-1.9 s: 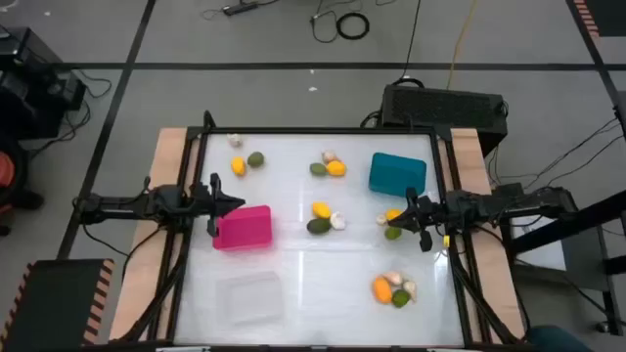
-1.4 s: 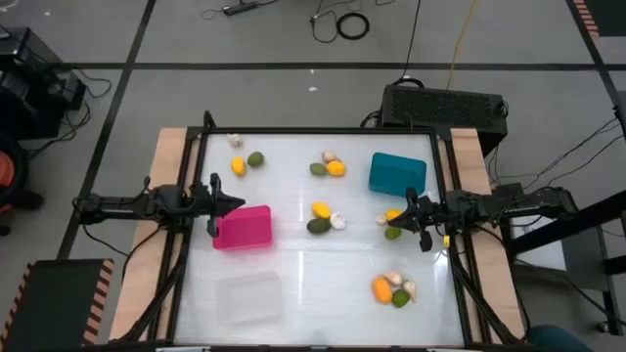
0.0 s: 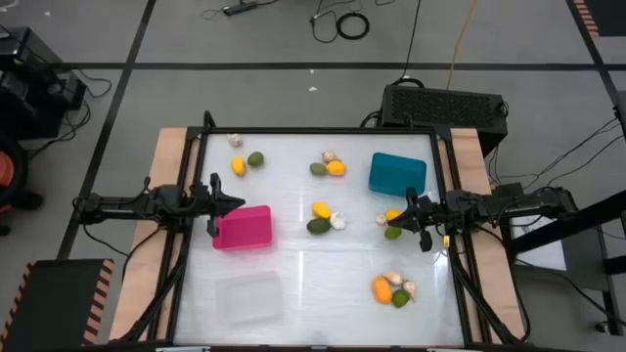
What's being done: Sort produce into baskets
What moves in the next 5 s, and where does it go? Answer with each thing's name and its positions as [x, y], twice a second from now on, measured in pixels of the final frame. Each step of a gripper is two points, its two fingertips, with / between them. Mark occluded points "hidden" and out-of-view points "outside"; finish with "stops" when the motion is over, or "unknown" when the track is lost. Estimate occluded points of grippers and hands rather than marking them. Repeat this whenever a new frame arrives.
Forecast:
robot's left gripper: [245, 203]/[245, 203] [245, 203]/[245, 203] [245, 203]/[245, 203] [245, 203]/[245, 203] [245, 202]/[245, 202] [229, 179]/[229, 179] [229, 178]/[229, 178] [293, 196]/[293, 196] [321, 217]/[321, 226] [330, 211]/[331, 232] [327, 215]/[326, 235]
robot's right gripper: [387, 224]/[387, 224] [387, 224]/[387, 224] [387, 224]/[387, 224] [387, 224]/[387, 224] [399, 209]/[399, 209] [387, 196]/[387, 196] [365, 198]/[365, 198] [332, 232]/[332, 232] [346, 226]/[346, 226] stops

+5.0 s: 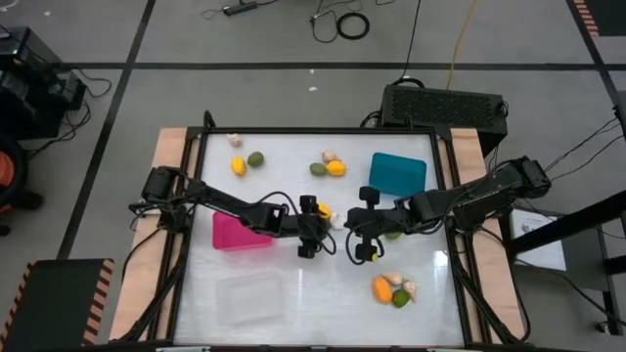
robot's left gripper: [327, 215]/[326, 235] [325, 215]/[325, 236] [321, 215]/[321, 236] [322, 221]/[321, 241] [321, 217]/[321, 237] [321, 221]/[320, 237] [305, 219]/[304, 232] [268, 211]/[270, 225] [258, 214]/[261, 227] [261, 213]/[265, 228] [257, 211]/[260, 229]
robot's right gripper: [344, 225]/[344, 225] [345, 225]/[345, 225] [353, 207]/[353, 207] [368, 202]/[368, 202] stops

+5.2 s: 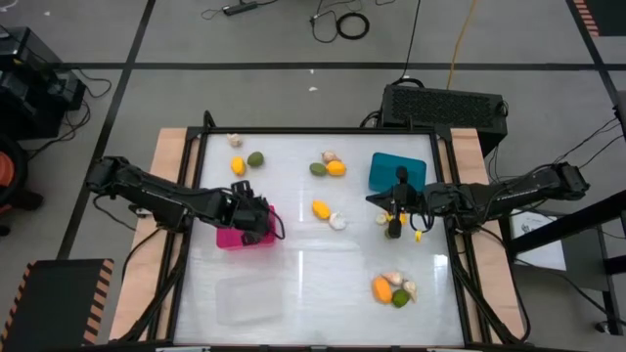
round green fruit: [255, 159] [255, 159] [255, 159] hidden hidden hidden hidden [266, 194] hidden hidden [244, 221]
robot's left gripper: [259, 198]/[263, 217] [256, 158]/[264, 173] [251, 151]/[259, 163] [251, 151]/[259, 163] [254, 154]/[260, 164] [254, 158]/[258, 165] [264, 163]/[268, 170] [256, 203]/[258, 213] [245, 210]/[248, 220] [246, 208]/[250, 222] [299, 201]/[299, 217]
robot's right gripper: [365, 198]/[365, 198] [365, 198]/[365, 198] [364, 193]/[364, 193] [359, 194]/[359, 194] [359, 194]/[359, 194] [355, 184]/[355, 184] [356, 176]/[356, 176] [353, 196]/[353, 196] [356, 215]/[356, 215] stops

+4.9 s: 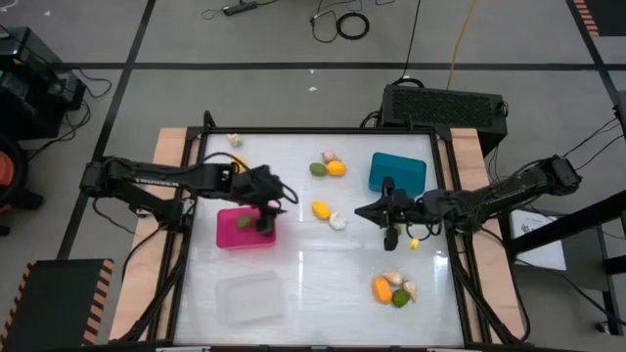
oval green fruit: [318, 169] [318, 169] hidden hidden hidden hidden [276, 203] hidden hidden hidden hidden
robot's left gripper: [287, 196]/[288, 211] [338, 229]/[334, 245] [317, 157]/[319, 170] [320, 161]/[321, 174] [316, 164]/[317, 177] [316, 169]/[317, 176] [284, 191]/[283, 199] [251, 210]/[251, 220] [227, 225]/[229, 234] [240, 228]/[242, 238] [244, 221]/[245, 239]
robot's right gripper: [355, 212]/[355, 212] [359, 222]/[359, 222] [362, 219]/[362, 219] [362, 219]/[362, 219] [361, 217]/[361, 217] [361, 217]/[361, 217] [362, 218]/[362, 218] [360, 221]/[360, 221] [359, 222]/[359, 222] [359, 220]/[359, 220] [372, 211]/[373, 209]

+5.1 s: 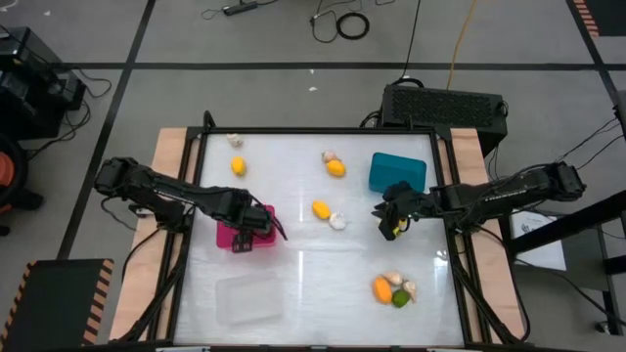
light green lime: [393, 232] hidden hidden hidden hidden hidden hidden hidden [273, 221] [253, 235] [252, 237]
robot's left gripper: [248, 214]/[249, 232] [278, 201]/[277, 222] [281, 204]/[279, 225] [281, 204]/[279, 225] [281, 204]/[278, 225] [278, 205]/[276, 225] [276, 205]/[274, 225] [261, 177]/[265, 198] [254, 157]/[262, 176] [254, 158]/[261, 177] [263, 171]/[268, 189]
robot's right gripper: [371, 215]/[374, 210] [382, 227]/[387, 219] [387, 232]/[394, 225] [386, 236]/[395, 223] [389, 239]/[404, 224] [385, 241]/[400, 228] [384, 240]/[393, 232] [325, 234]/[329, 223] [266, 227]/[269, 213] [249, 237]/[251, 218] [300, 248]/[304, 229]

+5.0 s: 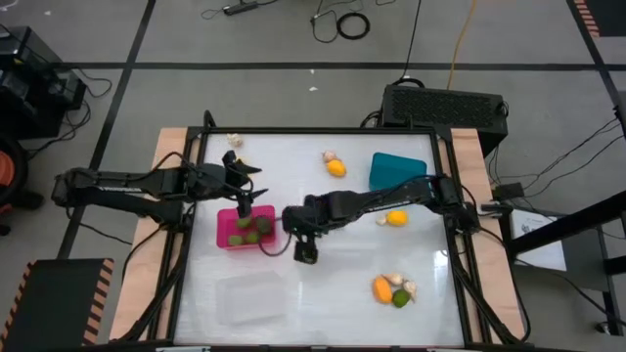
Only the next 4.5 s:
robot's left gripper: [263, 171]/[268, 189] [283, 174]/[286, 195] [291, 191]/[288, 212] [289, 206]/[284, 226] [287, 219]/[280, 239] stops
robot's right gripper: [300, 248]/[304, 229] [358, 268]/[365, 248] [371, 281]/[384, 264] [380, 304]/[397, 292] [394, 312]/[411, 300] [394, 306]/[409, 293] [390, 308]/[405, 295] [386, 310]/[401, 297] [387, 316]/[401, 301] [386, 311]/[394, 303]

